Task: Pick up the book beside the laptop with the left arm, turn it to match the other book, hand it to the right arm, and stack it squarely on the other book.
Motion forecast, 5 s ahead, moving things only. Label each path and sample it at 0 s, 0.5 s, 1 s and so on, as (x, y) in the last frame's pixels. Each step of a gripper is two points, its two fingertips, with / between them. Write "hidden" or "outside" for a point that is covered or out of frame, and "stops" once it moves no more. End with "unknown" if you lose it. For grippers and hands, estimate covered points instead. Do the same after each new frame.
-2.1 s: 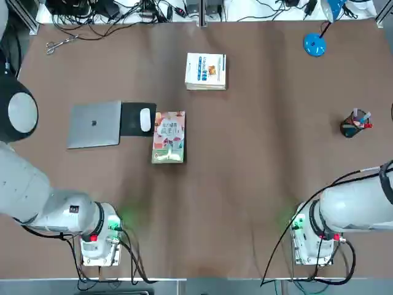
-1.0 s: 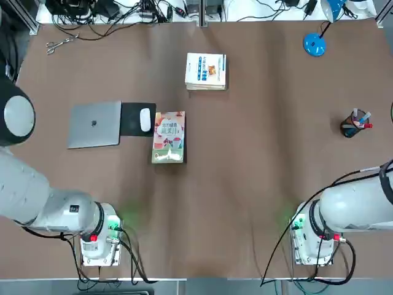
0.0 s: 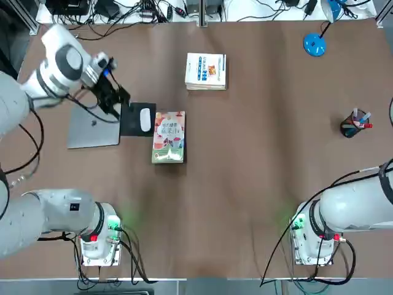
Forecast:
colorful pink and green book: (168, 137) (168, 137) (168, 137) (168, 137) (168, 137) (170, 134) (174, 128) (175, 109) (174, 84) (174, 67) (168, 63)
left gripper: (129, 104)/(119, 118) (142, 126)/(132, 137) (153, 140)/(143, 149) (159, 143)/(151, 151) (162, 144)/(155, 149) (163, 141)/(158, 143) (164, 134)/(161, 135) (163, 110)/(161, 111) (162, 81)/(160, 83) (162, 63)/(161, 65) (155, 55)/(154, 57)
right gripper: outside outside outside outside outside outside outside outside outside (283, 17)/(303, 15) (274, 20)/(294, 16)

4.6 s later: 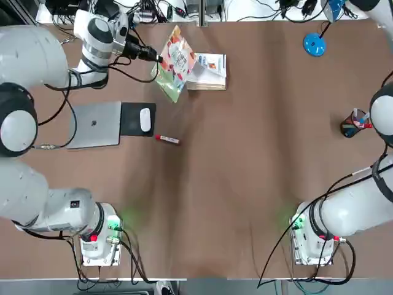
colorful pink and green book: (174, 64) (166, 63) (173, 52) (185, 57) (197, 63) (197, 65) (199, 61) (200, 61) (201, 64) stops
left gripper: (163, 60)/(161, 61) (154, 53)/(152, 55) (159, 41)/(157, 43) (173, 47)/(171, 48) (187, 52)/(185, 53) (186, 55)/(184, 56) (188, 52)/(186, 53) (189, 52)/(188, 53) (190, 55)/(188, 56) stops
right gripper: (283, 17)/(303, 15) (271, 20)/(291, 17) (265, 19)/(284, 15) (264, 20)/(283, 16) stops

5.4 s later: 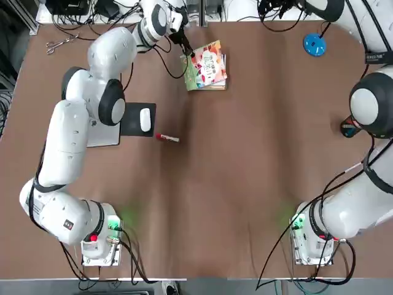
left gripper: (194, 55)/(192, 56) (195, 55)/(192, 57) (195, 53)/(192, 55) (183, 36)/(176, 39) (159, 21)/(142, 25) (129, 16)/(114, 20) (111, 14)/(97, 17) outside outside outside outside
right gripper: (262, 21)/(281, 17) (262, 21)/(281, 17) (261, 21)/(280, 17) (246, 24)/(260, 23) (223, 32)/(228, 33) (213, 40)/(217, 41) (206, 48)/(209, 48) (201, 54)/(204, 55) (196, 61)/(200, 62) (197, 61)/(200, 62) (202, 55)/(205, 57)

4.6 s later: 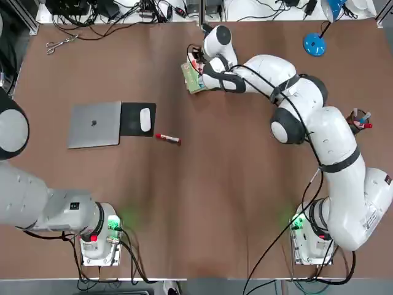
right gripper: (198, 60)/(201, 61) (203, 54)/(206, 55) (204, 52)/(207, 53) (203, 49)/(206, 50) (212, 47)/(215, 49) (221, 45)/(224, 47) (219, 60)/(222, 61) (217, 65)/(220, 66) (214, 66)/(217, 68) (212, 67)/(216, 68) (205, 53)/(208, 55)

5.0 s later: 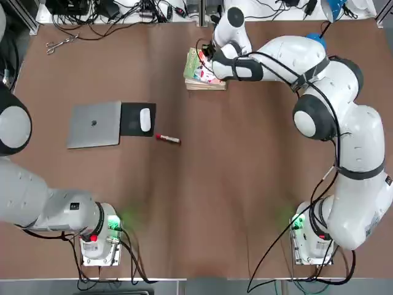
right gripper: (205, 53)/(208, 55) (196, 57)/(199, 58) (190, 61)/(193, 62) (187, 64)/(190, 65) (186, 66)/(189, 67) (187, 67)/(190, 68) (187, 68)/(190, 69) (188, 68)/(191, 69) (188, 68)/(191, 69) (188, 68)/(191, 69) (190, 64)/(193, 65)

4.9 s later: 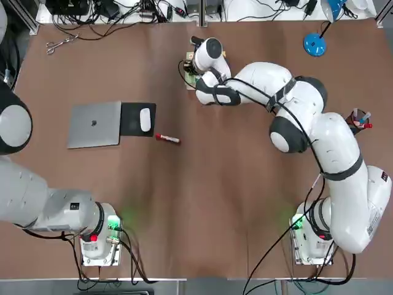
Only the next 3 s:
right gripper: (187, 68)/(190, 69) (201, 49)/(204, 50) (214, 30)/(218, 31) outside outside outside outside

